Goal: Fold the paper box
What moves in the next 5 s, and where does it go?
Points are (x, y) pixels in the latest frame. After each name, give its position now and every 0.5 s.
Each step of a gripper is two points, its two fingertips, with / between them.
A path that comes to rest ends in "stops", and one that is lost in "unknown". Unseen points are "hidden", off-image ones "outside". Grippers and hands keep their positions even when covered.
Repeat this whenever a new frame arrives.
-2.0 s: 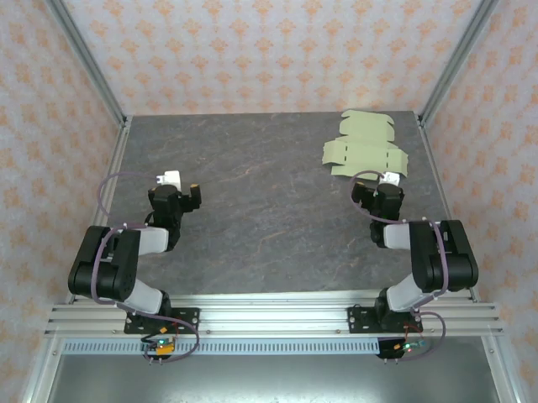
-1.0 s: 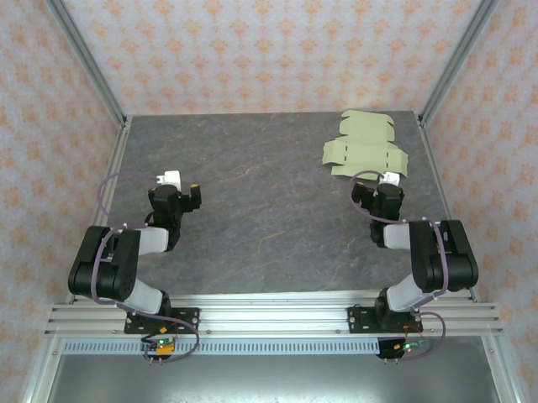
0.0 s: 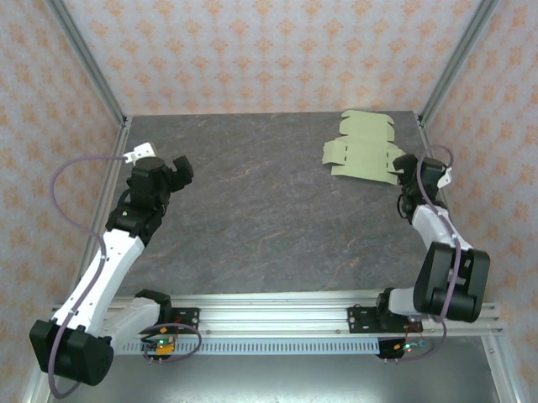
light green paper box: (366, 148) (365, 148) (364, 148) (362, 147) (362, 147) (358, 143) (355, 140) (308, 162) (304, 180) (304, 184) (294, 187)
robot's left gripper: (148, 173)/(179, 160) (166, 180)/(197, 172) (165, 180)/(197, 172) (163, 180)/(195, 172) (162, 181)/(193, 173) (160, 181)/(192, 173) (160, 181)/(192, 173) (168, 186)/(198, 176) (182, 190)/(210, 180) (231, 211)/(256, 204) (228, 197)/(253, 188)
robot's right gripper: (404, 162)/(415, 188) (406, 157)/(403, 182) (407, 148)/(402, 170) (402, 155)/(397, 177) (396, 157)/(392, 172) (395, 155)/(394, 158) (389, 135)/(389, 135) (308, 153)/(314, 151) (289, 186)/(309, 177) (350, 172)/(370, 174) (337, 183)/(340, 183)

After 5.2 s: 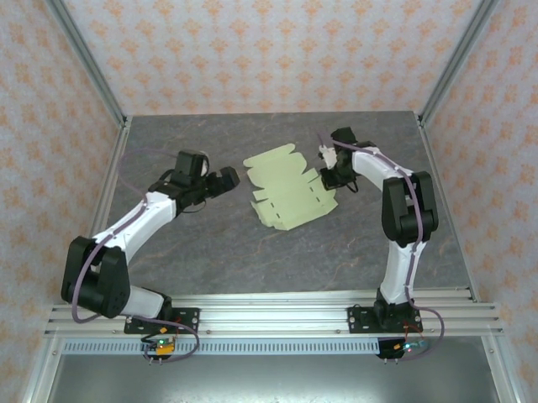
light green paper box: (288, 189) (289, 209) (291, 229) (292, 233) (292, 237) (300, 226) (312, 220) (314, 203) (310, 196) (313, 197) (311, 189)
robot's left gripper: (211, 191)/(235, 179) (200, 183)/(226, 173) (218, 187)/(243, 180) (284, 178)/(297, 189) (296, 197)/(298, 201) (285, 193)/(285, 193) (268, 196)/(268, 196) (276, 182)/(276, 182) (272, 181)/(274, 181) (252, 183)/(268, 184) (237, 185)/(253, 184)
robot's right gripper: (327, 185)/(328, 185) (307, 193)/(309, 184) (309, 170)/(320, 163) (356, 182)/(372, 187) (364, 175)/(382, 182) (352, 175)/(367, 187) (331, 161)/(334, 182) (314, 153)/(315, 173) (310, 157)/(310, 158) (303, 164)/(303, 164) (300, 151)/(300, 151)

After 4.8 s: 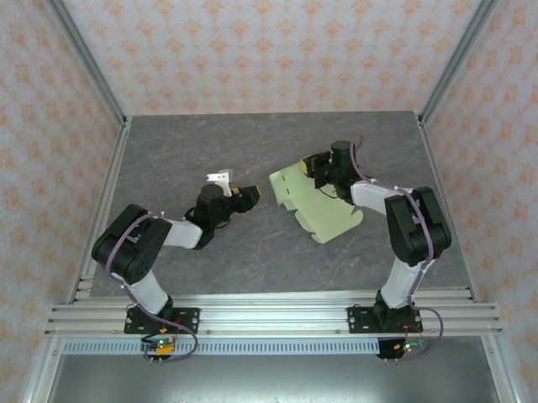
light green paper box: (316, 199) (303, 174) (303, 179) (303, 179) (301, 181) (301, 183) (300, 182) (299, 182) (298, 181) (297, 181) (272, 177)
robot's left gripper: (241, 190)/(256, 188) (237, 185)/(253, 186) (251, 190)/(265, 196) (263, 190)/(274, 196) (241, 188)/(254, 194) (265, 189)/(277, 195) (268, 191)/(277, 196) (250, 207)/(262, 214) (261, 199)/(268, 203) (269, 201)/(275, 204) (254, 195)/(259, 198)
robot's right gripper: (302, 162)/(302, 163) (297, 151)/(297, 151) (295, 163)/(295, 163) (294, 161)/(294, 161) (290, 163)/(290, 163) (288, 164)/(288, 164) (287, 166)/(287, 166) (284, 169)/(284, 169) (284, 173)/(284, 173) (285, 171)/(285, 171) (258, 161)/(258, 161)

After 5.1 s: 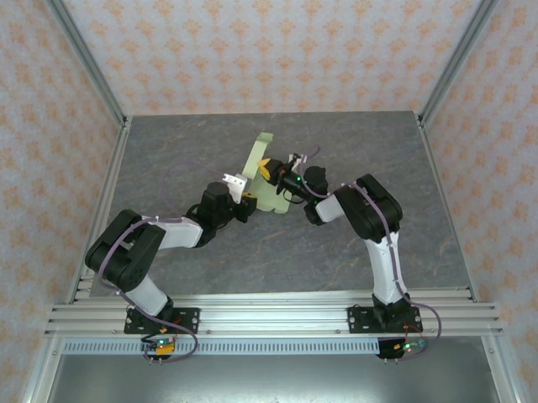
light green paper box: (268, 176) (267, 179) (270, 179) (275, 180) (276, 180) (272, 177) (272, 177) (273, 177) (276, 177) (278, 180) (281, 182)
robot's left gripper: (250, 195)/(256, 198) (245, 196)/(254, 200) (240, 189)/(253, 194) (242, 186)/(251, 189) (242, 187)/(252, 190) (240, 187)/(252, 190) (218, 165)/(242, 157) (227, 176)/(243, 169) (233, 170)/(235, 169) (235, 177)/(236, 177) (242, 171)/(244, 171)
robot's right gripper: (259, 164)/(259, 164) (262, 173)/(262, 173) (257, 170)/(257, 170) (254, 173)/(254, 173) (257, 175)/(257, 177) (267, 164)/(266, 171) (274, 160)/(277, 168) (274, 162)/(278, 169) (270, 158)/(274, 165) (267, 140)/(271, 157) (273, 148)/(273, 149)

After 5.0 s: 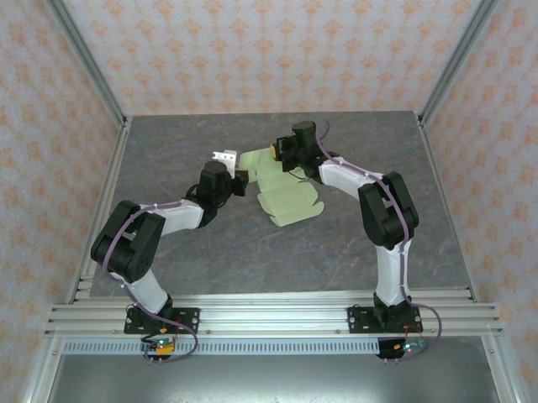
light green paper box: (282, 182) (287, 181) (287, 181) (285, 183) (284, 184) (284, 187) (284, 189) (283, 190) (281, 190) (283, 192) (279, 194)
robot's left gripper: (241, 170)/(245, 171) (219, 180)/(235, 180) (229, 186)/(244, 187) (239, 188)/(255, 195) (232, 185)/(248, 193) (242, 186)/(255, 195) (248, 189)/(260, 196) (249, 190)/(261, 196) (246, 191)/(256, 197) (250, 194)/(264, 199) (245, 204)/(261, 211)
robot's right gripper: (273, 149)/(273, 149) (272, 154)/(272, 154) (271, 159)/(271, 159) (271, 166)/(271, 166) (271, 168)/(271, 169) (268, 170)/(268, 170) (262, 173)/(262, 173) (262, 172)/(262, 173) (259, 173)/(259, 173) stops

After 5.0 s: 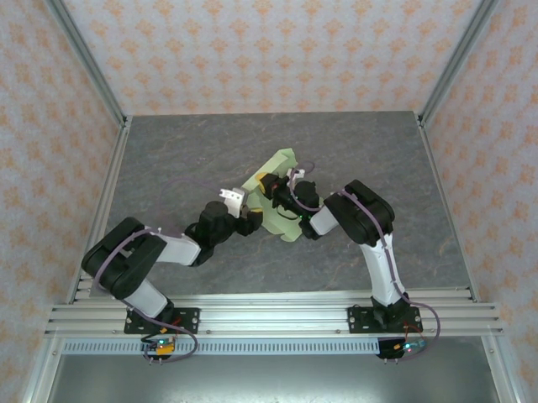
light green paper box: (279, 194) (277, 192) (277, 191) (277, 189) (276, 191) (275, 192) (274, 189) (273, 187) (272, 187) (267, 189) (261, 191)
robot's left gripper: (246, 204)/(261, 210) (245, 202)/(257, 208) (246, 196)/(257, 201) (242, 189)/(253, 193) (244, 187)/(252, 189) (244, 185)/(249, 186) (244, 187)/(248, 188) (217, 174)/(234, 172) (208, 185)/(224, 179) (208, 188)/(223, 181) (207, 193)/(223, 189)
robot's right gripper: (257, 177)/(257, 177) (257, 174)/(257, 174) (257, 173)/(257, 173) (258, 170)/(258, 170) (260, 168)/(260, 171) (271, 174)/(272, 182) (287, 119)/(308, 124) (295, 142)/(313, 137) (282, 155)/(290, 140) (275, 153)/(275, 148) (270, 161)/(270, 161)

